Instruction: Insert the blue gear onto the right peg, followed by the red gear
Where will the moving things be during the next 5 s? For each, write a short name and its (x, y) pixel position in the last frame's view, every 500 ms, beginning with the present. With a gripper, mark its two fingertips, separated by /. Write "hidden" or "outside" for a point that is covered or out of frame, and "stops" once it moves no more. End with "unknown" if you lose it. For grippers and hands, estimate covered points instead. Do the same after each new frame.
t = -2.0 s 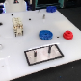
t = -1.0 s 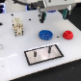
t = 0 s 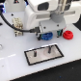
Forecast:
blue gear: (46, 35) (47, 35) (49, 33) (52, 31) (53, 32) (54, 34) (54, 40) (54, 45) (55, 48) (54, 47) (54, 47)
robot gripper: (39, 40)/(59, 36) (41, 40)/(58, 37) (43, 38)/(59, 35) (45, 36)/(60, 33) (45, 37)/(62, 33) (45, 40)/(64, 36) (45, 45)/(64, 41) (46, 50)/(64, 47) (46, 53)/(64, 49) (46, 52)/(64, 49) (46, 52)/(64, 48)

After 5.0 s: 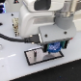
blue gear: (54, 47) (54, 47) (54, 47) (54, 46) (53, 46) (52, 47) (52, 49) (51, 50) (50, 52) stops
robot gripper: (46, 52)/(64, 48) (45, 52)/(63, 49) (45, 52)/(64, 49) (45, 51)/(64, 48) (44, 51)/(63, 48) (44, 53)/(62, 49) (43, 54)/(62, 50) (42, 55)/(64, 51) (42, 54)/(66, 49) (46, 41)/(70, 37) (49, 32)/(72, 28)

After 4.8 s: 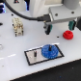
red gear: (68, 35) (68, 35) (68, 35) (68, 35) (68, 35) (68, 35) (68, 35) (68, 35) (69, 35) (70, 35) (74, 28)
robot gripper: (48, 34)/(72, 30) (52, 28)/(72, 24) (54, 29)/(74, 25) (58, 32)/(79, 28) (60, 32)/(79, 28) (59, 35)/(79, 31) (59, 38)/(78, 34) (58, 39)/(77, 35) (61, 38)/(75, 35) (64, 37)/(75, 35) (68, 31)/(79, 29)

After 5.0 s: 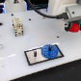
red gear: (74, 28) (69, 28) (64, 29) (59, 36) (56, 42) (53, 46) (53, 45) (54, 43) (52, 45) (52, 45) (53, 42)
robot gripper: (68, 31)/(79, 29) (62, 32)/(76, 29) (56, 33)/(71, 30) (51, 40)/(66, 38) (48, 46)/(63, 43) (45, 49)/(60, 46) (46, 48)/(60, 45) (46, 47)/(61, 44) (45, 49)/(59, 46) (45, 48)/(59, 45) (46, 46)/(60, 43)

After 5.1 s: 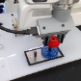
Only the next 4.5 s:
red gear: (54, 42) (52, 45) (52, 46) (52, 45) (53, 44) (53, 45) (52, 45) (52, 45) (51, 48) (50, 50)
robot gripper: (46, 46)/(61, 43) (45, 49)/(59, 46) (44, 49)/(59, 46) (45, 48)/(59, 45) (45, 48)/(60, 45) (45, 48)/(60, 45) (45, 48)/(59, 45) (44, 48)/(59, 45) (44, 51)/(58, 48) (44, 53)/(58, 50)

